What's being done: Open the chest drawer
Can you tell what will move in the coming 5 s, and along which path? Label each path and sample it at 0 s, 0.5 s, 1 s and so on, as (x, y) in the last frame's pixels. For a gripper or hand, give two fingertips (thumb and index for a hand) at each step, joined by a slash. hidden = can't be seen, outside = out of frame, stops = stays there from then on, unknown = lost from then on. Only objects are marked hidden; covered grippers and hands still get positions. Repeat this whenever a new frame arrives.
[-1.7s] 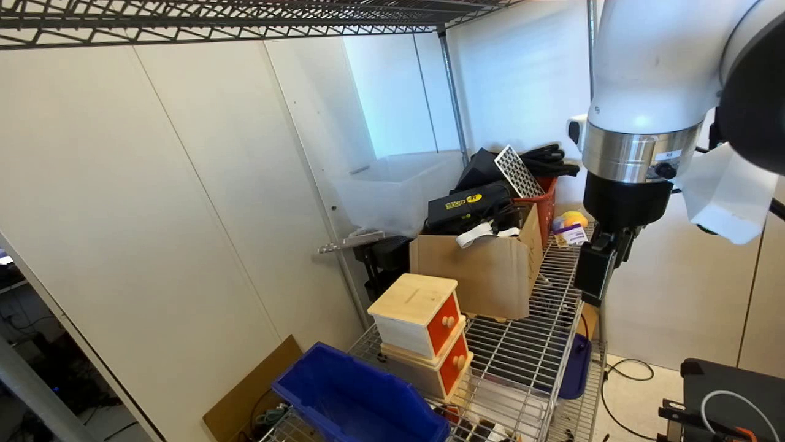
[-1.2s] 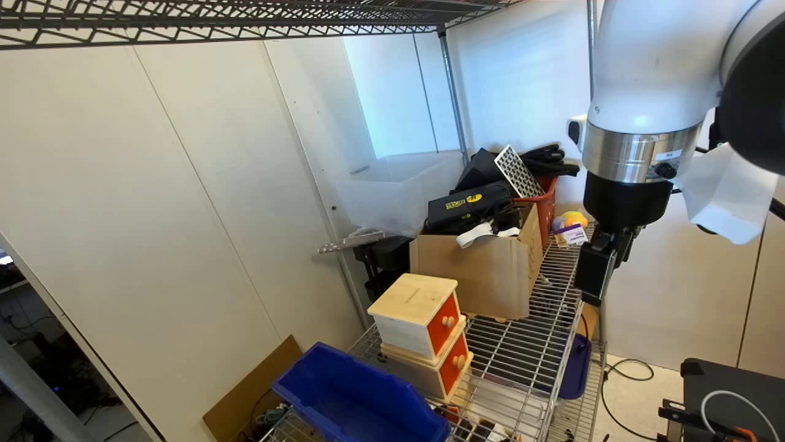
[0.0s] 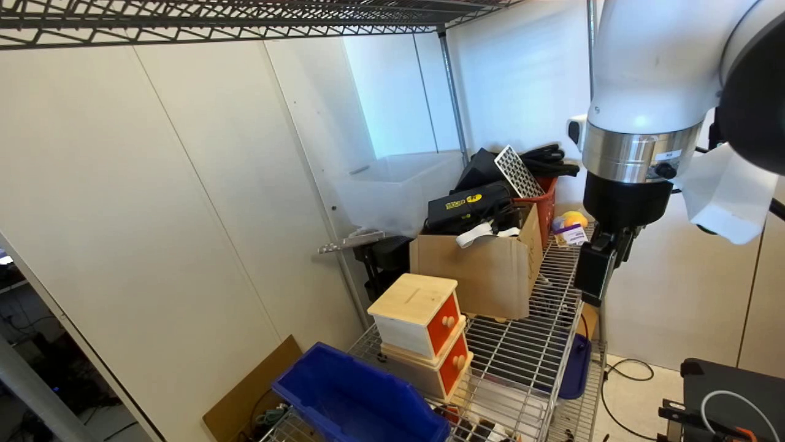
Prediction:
gripper: (618, 257)/(593, 298) (618, 257)/(593, 298) (618, 257)/(593, 298) (618, 257)/(593, 298) (618, 257)/(593, 298) (619, 262)/(592, 303) (606, 279)/(577, 318) (563, 289)/(546, 329) (552, 304)/(538, 342) stops

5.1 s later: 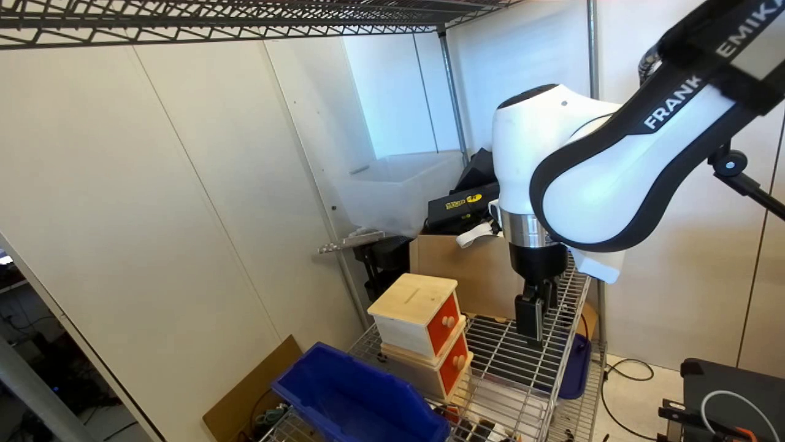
gripper: (551, 304)/(538, 341) (551, 304)/(538, 341) (552, 305)/(538, 343) (536, 306)/(519, 342) (516, 316)/(500, 351) (503, 314)/(487, 348) (498, 306)/(482, 340) (492, 309)/(477, 343) (481, 305)/(466, 338) (477, 303)/(461, 335) (474, 302)/(458, 334)

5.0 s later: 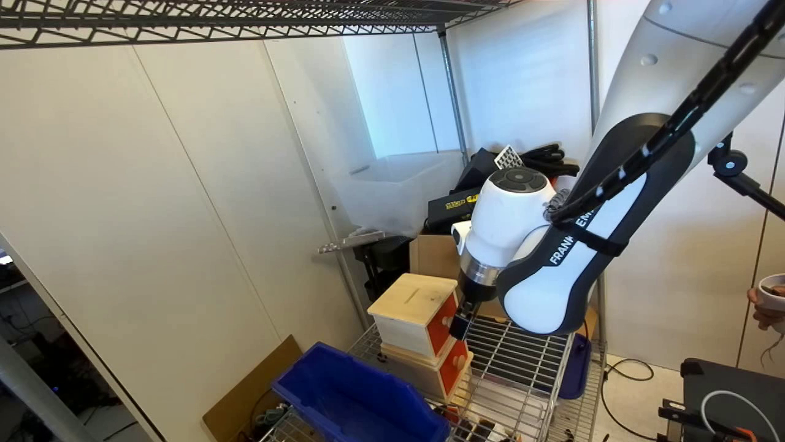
white cup: (774, 292) (772, 291) (778, 279) hidden hidden hidden hidden hidden (783, 266) stops
human hand: (749, 292)/(761, 308) (747, 291)/(758, 307) (757, 284)/(773, 298) outside outside outside (781, 273)/(784, 279) (778, 274)/(783, 281) (771, 273)/(780, 284) (766, 270)/(777, 283) (764, 269)/(776, 282)
gripper: (474, 302)/(458, 334) (471, 304)/(455, 336) (469, 314)/(451, 346) (469, 317)/(451, 350) (469, 317)/(451, 350) (471, 314)/(453, 346) (473, 302)/(453, 332) (469, 309)/(447, 338) (467, 312)/(445, 342) (461, 311)/(439, 340) (462, 305)/(439, 333)

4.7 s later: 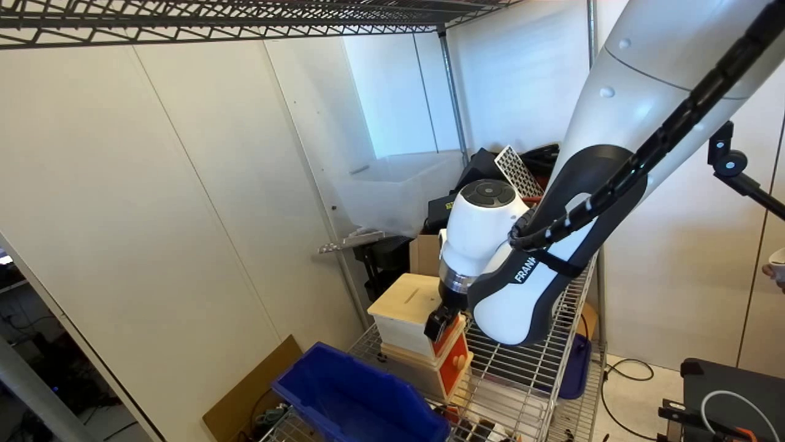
gripper: (461, 308)/(438, 336) (463, 307)/(440, 334) (463, 312)/(440, 340) (461, 311)/(438, 339) (460, 312)/(439, 338) (458, 315)/(441, 337) (453, 323)/(446, 331) stops

